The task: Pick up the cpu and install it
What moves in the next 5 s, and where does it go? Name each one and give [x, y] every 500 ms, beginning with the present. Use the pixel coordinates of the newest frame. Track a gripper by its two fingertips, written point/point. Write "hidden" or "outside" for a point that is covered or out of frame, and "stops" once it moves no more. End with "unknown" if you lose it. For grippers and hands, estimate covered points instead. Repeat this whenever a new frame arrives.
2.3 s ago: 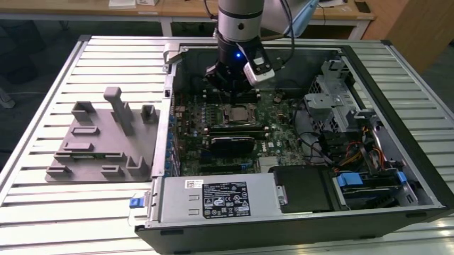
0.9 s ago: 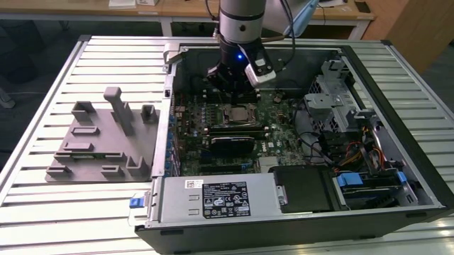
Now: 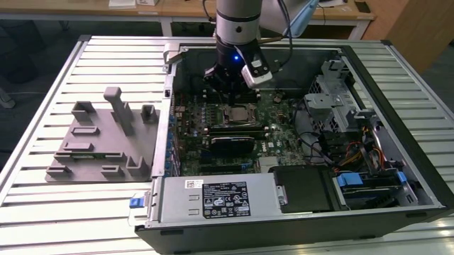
gripper: [231, 107]/[231, 107] [231, 108]/[230, 108] [231, 109]/[230, 109] [230, 110]/[230, 110] [229, 111]/[229, 111] [229, 113]/[229, 112] [229, 113]/[229, 113] stops

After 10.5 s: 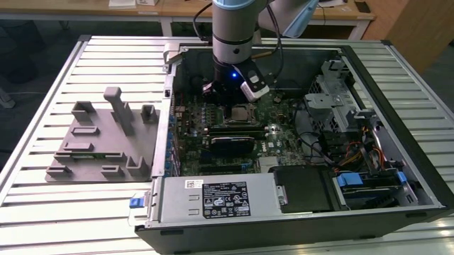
gripper: [227, 115]/[227, 115] [227, 115]/[227, 115] [228, 115]/[227, 115] [229, 115]/[229, 115] [229, 115]/[229, 115] [230, 115]/[230, 115] [230, 114]/[230, 114] [230, 112]/[230, 112] [230, 109]/[230, 109] [231, 109]/[231, 109] [236, 109]/[236, 109]

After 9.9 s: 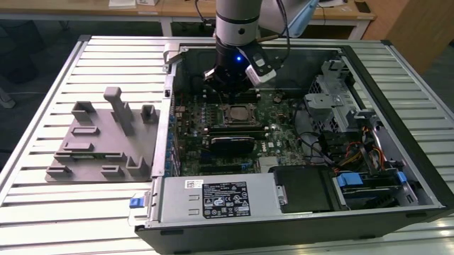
gripper: [230, 105]/[230, 105] [229, 105]/[229, 105] [226, 105]/[226, 105] [224, 105]/[224, 105] [222, 105]/[222, 105] [220, 105]/[220, 105] [218, 105]/[218, 105] [215, 105]/[215, 105] [213, 104]/[213, 104] [213, 102]/[213, 102] [213, 100]/[212, 100]

